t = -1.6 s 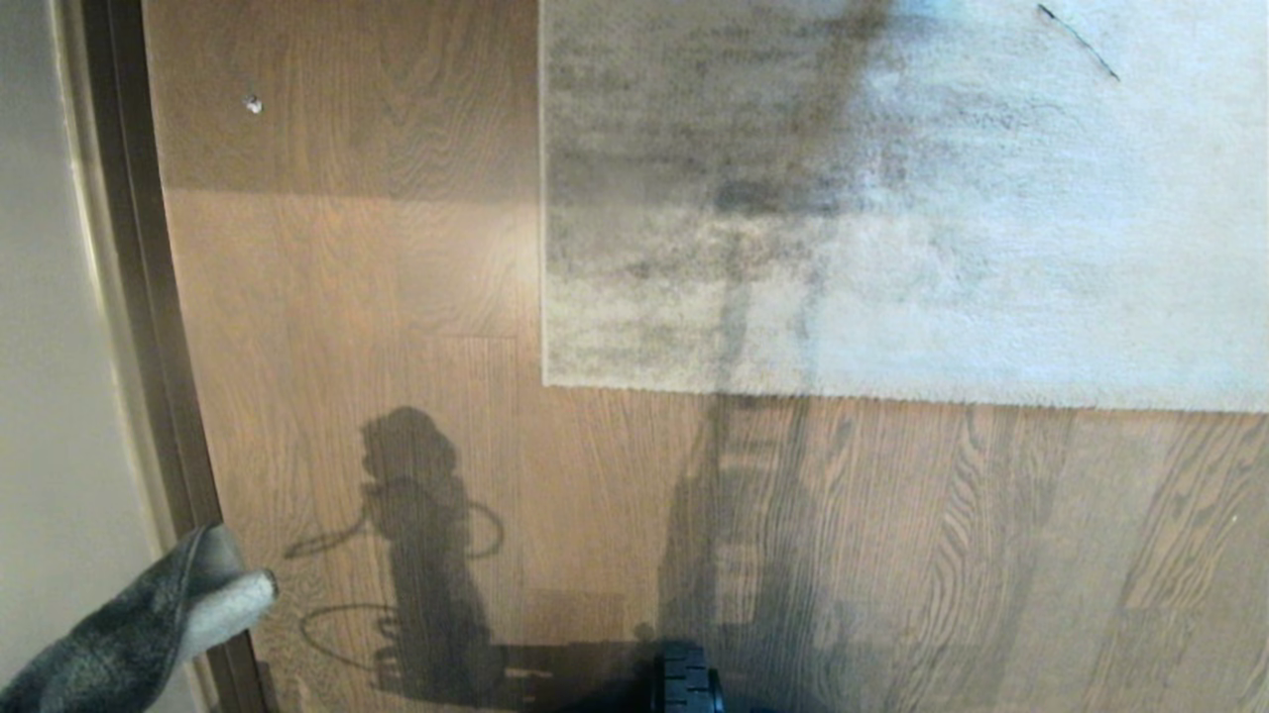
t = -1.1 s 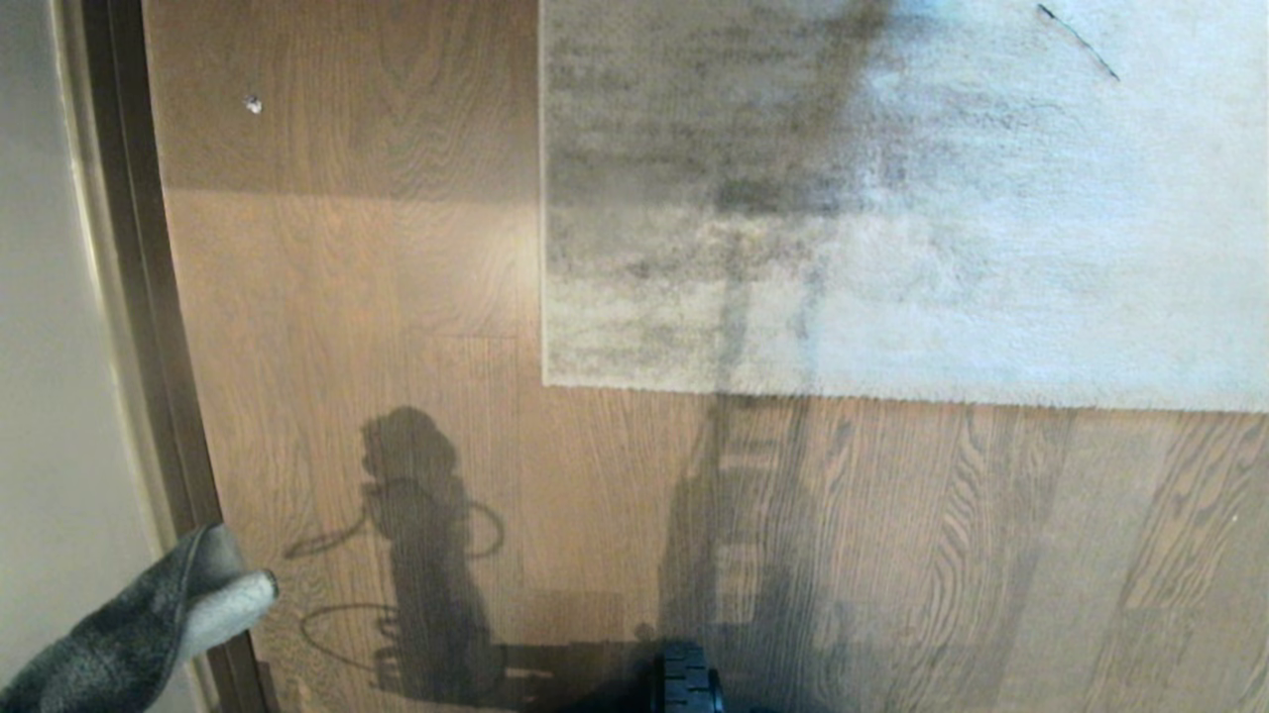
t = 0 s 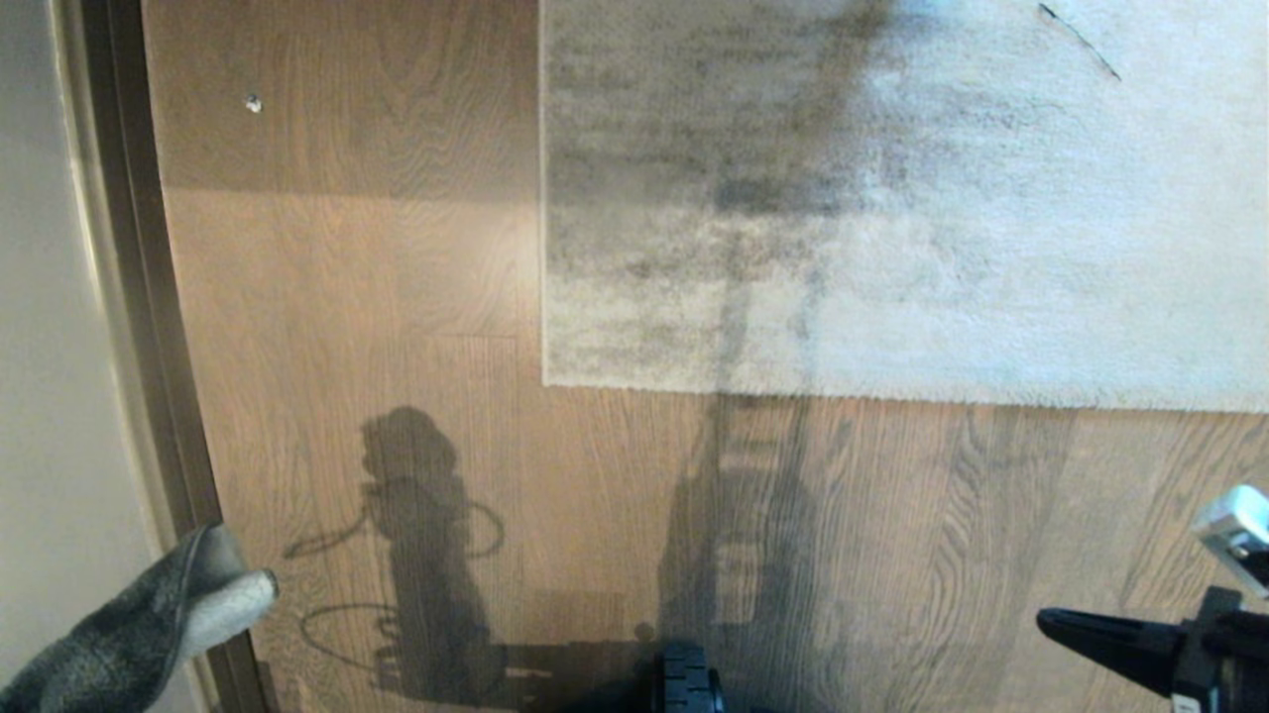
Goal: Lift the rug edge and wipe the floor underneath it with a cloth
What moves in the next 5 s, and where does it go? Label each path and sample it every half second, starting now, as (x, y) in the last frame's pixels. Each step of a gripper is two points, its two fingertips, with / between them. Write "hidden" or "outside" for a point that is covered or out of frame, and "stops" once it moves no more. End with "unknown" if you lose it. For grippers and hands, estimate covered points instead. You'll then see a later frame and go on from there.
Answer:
robot's right gripper: (1002, 615)/(1003, 613) (886, 516)/(888, 516) (851, 484)/(855, 485) (796, 481)/(848, 491) (754, 444)/(820, 462) (741, 419)/(799, 460) (726, 392)/(770, 450) (701, 400)/(739, 459) (689, 379)/(726, 436) (701, 336)/(734, 392) (692, 311)/(726, 366)

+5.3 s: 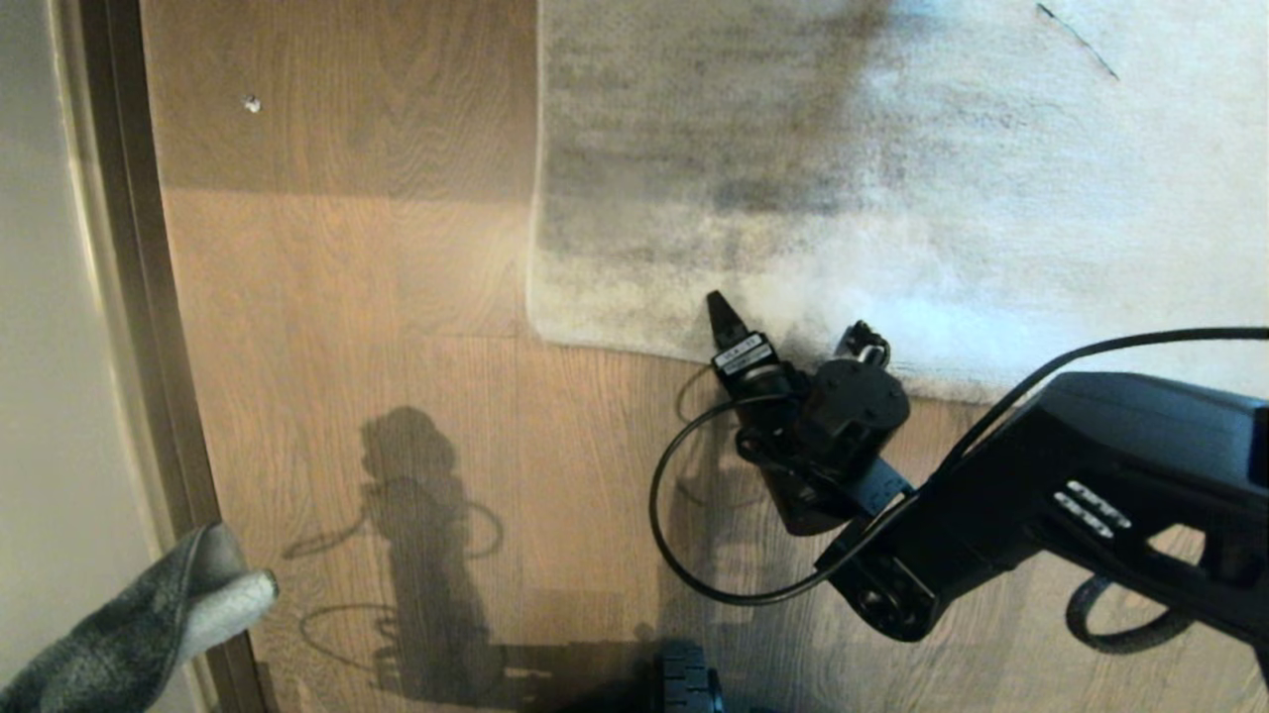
beige and grey rug: (910, 190) (916, 186) (920, 182) (924, 180) (922, 180) (922, 180) (920, 180) (919, 178) (931, 176) (943, 174) (954, 172)
robot's right gripper: (681, 291)/(717, 349) (671, 263)/(710, 326) (685, 245)/(724, 313) (681, 234)/(722, 300) (680, 245)/(721, 307) (677, 243)/(719, 305) (659, 241)/(701, 302) (621, 225)/(670, 284) (595, 218)/(651, 282) (681, 222)/(731, 279) (736, 196)/(780, 261)

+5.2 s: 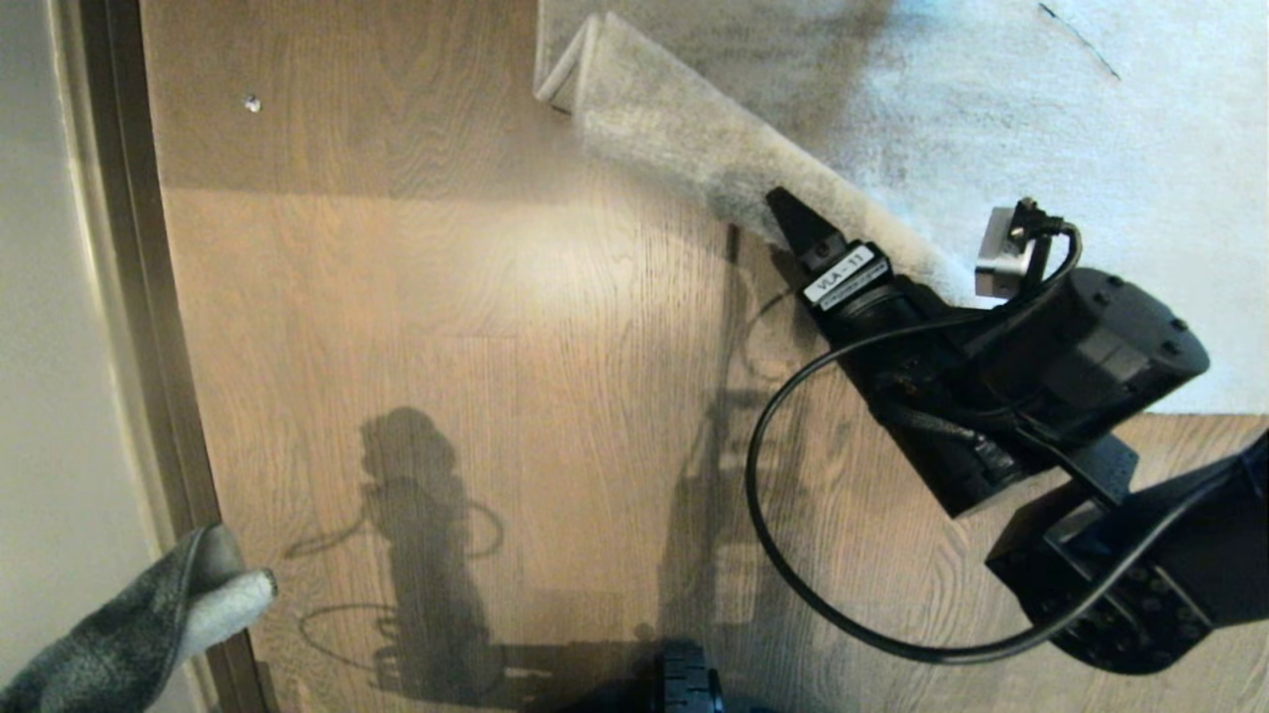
beige and grey rug: (958, 172) (940, 178) (948, 172) (917, 192) (908, 199) (908, 200) (908, 200) (908, 200) (908, 200) (908, 198) (919, 187)
robot's right gripper: (741, 195)/(786, 263) (694, 228)/(747, 289) (679, 194)/(734, 263) (587, 242)/(657, 305) (584, 366)/(658, 401) (629, 446)/(700, 469) (656, 389)/(719, 420) (655, 371)/(716, 405) (657, 371)/(716, 408) (662, 344)/(717, 384) (672, 299)/(726, 346)

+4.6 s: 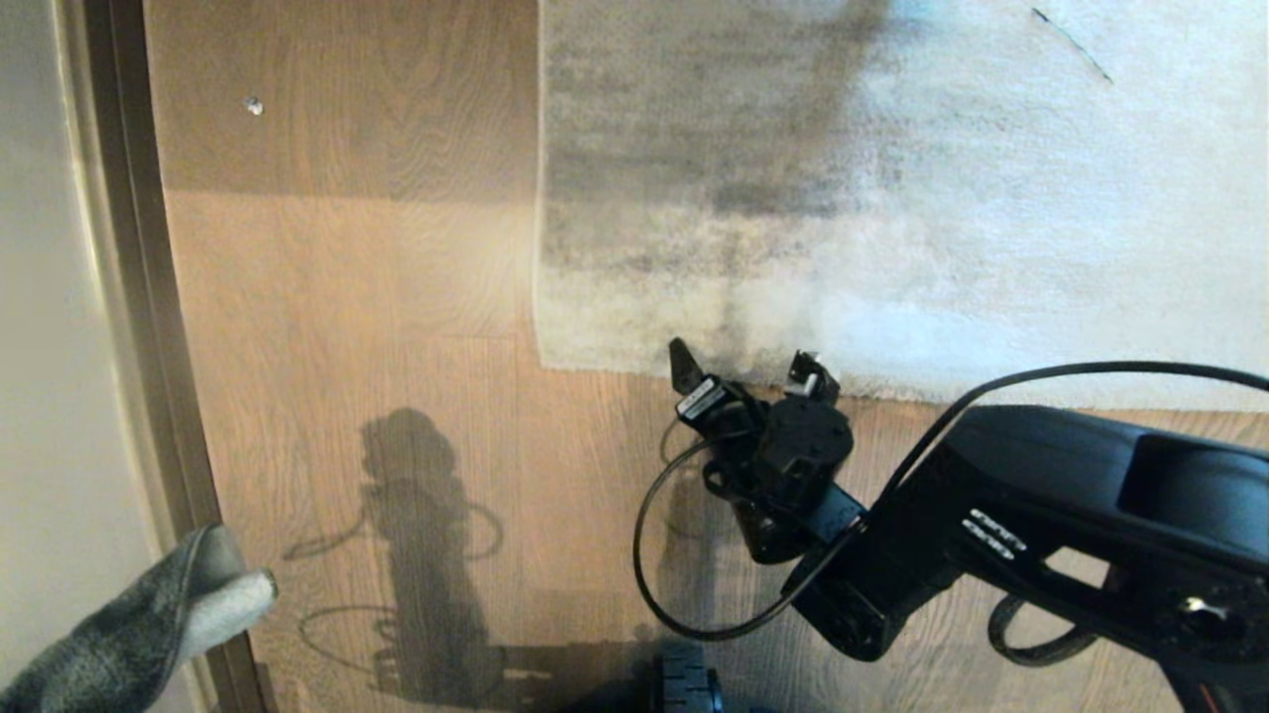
beige and grey rug: (908, 196) (921, 185) (945, 172) (957, 163) (948, 164) (939, 166) (929, 172) stops
robot's right gripper: (662, 335)/(717, 376) (679, 286)/(732, 335) (709, 220)/(760, 280) (740, 172)/(788, 241) (748, 161)/(793, 230) (672, 143)/(723, 219) (633, 178)/(688, 246) (621, 196)/(676, 259) (603, 220)/(660, 275) (600, 215)/(657, 271) (598, 210)/(656, 267)

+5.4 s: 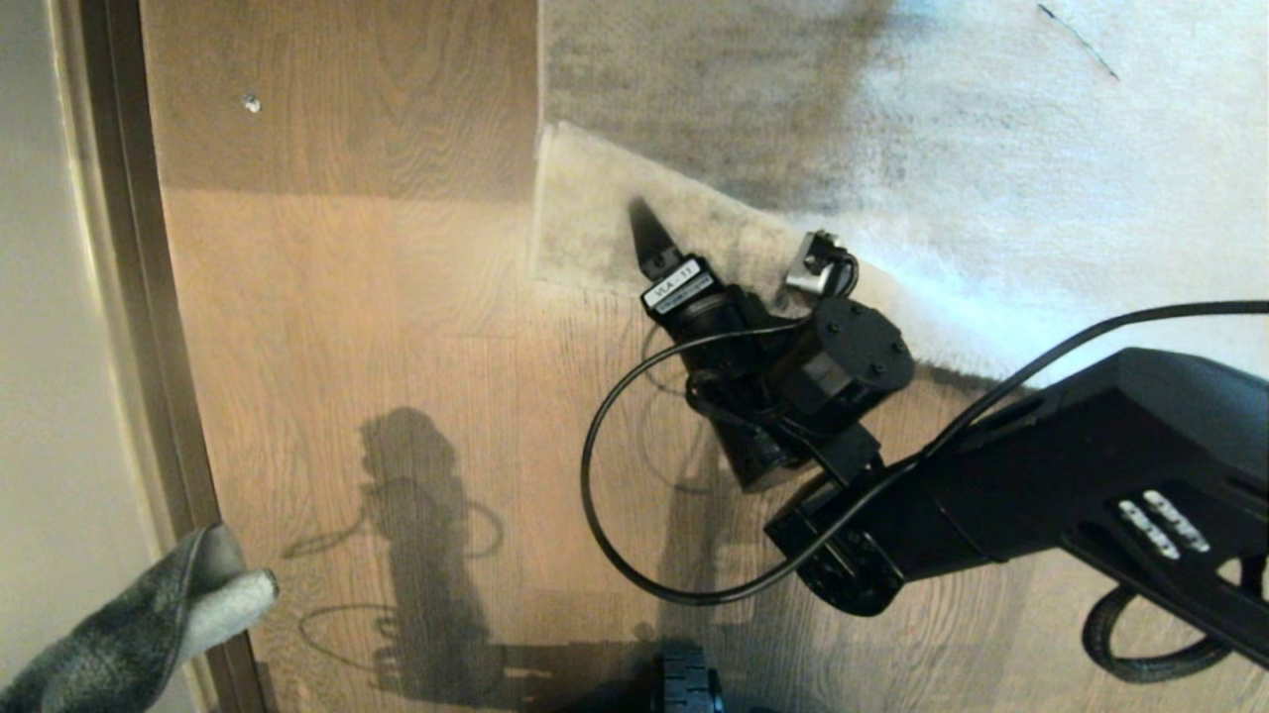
beige and grey rug: (922, 176) (922, 177) (918, 184) (914, 192) (910, 193) (907, 195) stops
robot's right gripper: (602, 202)/(659, 260) (609, 204)/(666, 263) (626, 232)/(685, 289) (669, 250)/(724, 304) (678, 262)/(735, 316) (674, 280)/(705, 309) (670, 310)/(680, 318) (673, 321)/(682, 331) (656, 331)/(665, 341) (650, 337)/(657, 347) (653, 326)/(660, 337)

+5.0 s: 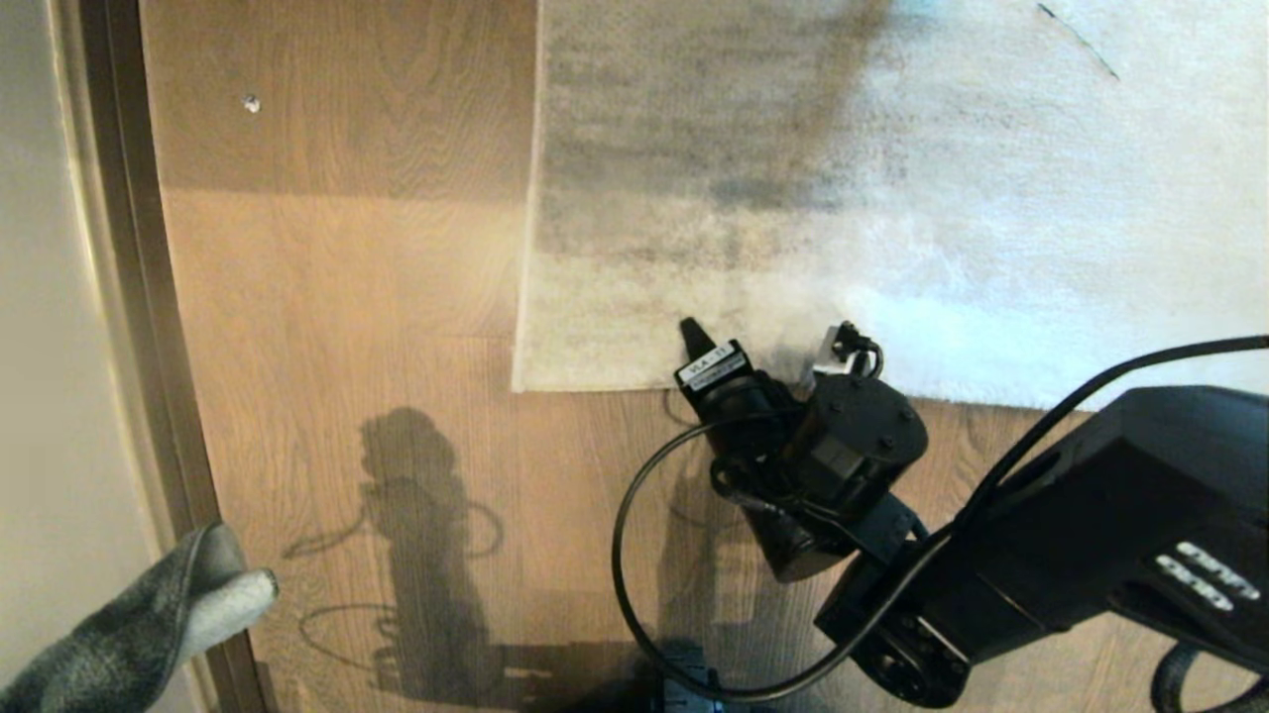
beige and grey rug: (898, 200) (901, 196) (914, 188) (934, 180) (968, 167) (1004, 150) stops
robot's right gripper: (653, 326)/(660, 337) (660, 308)/(666, 320) (695, 258)/(699, 270) (742, 202)/(743, 216) (819, 138)/(815, 155) (896, 66)/(886, 87) (928, 20)/(915, 43) outside/(935, 10) outside outside/(931, 16) (923, 26)/(911, 47)

